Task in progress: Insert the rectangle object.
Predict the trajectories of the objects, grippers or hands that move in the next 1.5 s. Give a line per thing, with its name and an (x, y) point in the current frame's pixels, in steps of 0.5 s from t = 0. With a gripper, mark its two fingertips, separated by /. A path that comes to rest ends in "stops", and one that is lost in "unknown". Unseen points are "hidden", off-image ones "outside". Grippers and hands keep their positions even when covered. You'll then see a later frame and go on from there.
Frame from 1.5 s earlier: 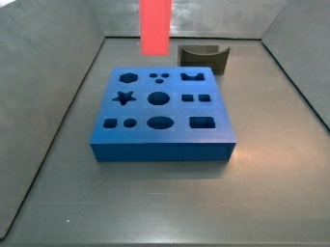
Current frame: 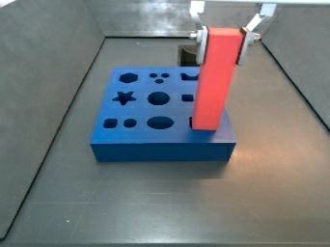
red rectangular block: (216, 79) (215, 81) (203, 92) (199, 100)
blue shape-sorter board: (163, 112) (161, 112) (157, 112) (155, 111)
robot gripper: (201, 63)/(239, 64) (201, 67)/(238, 68) (188, 81)/(223, 81) (185, 90)/(218, 91)

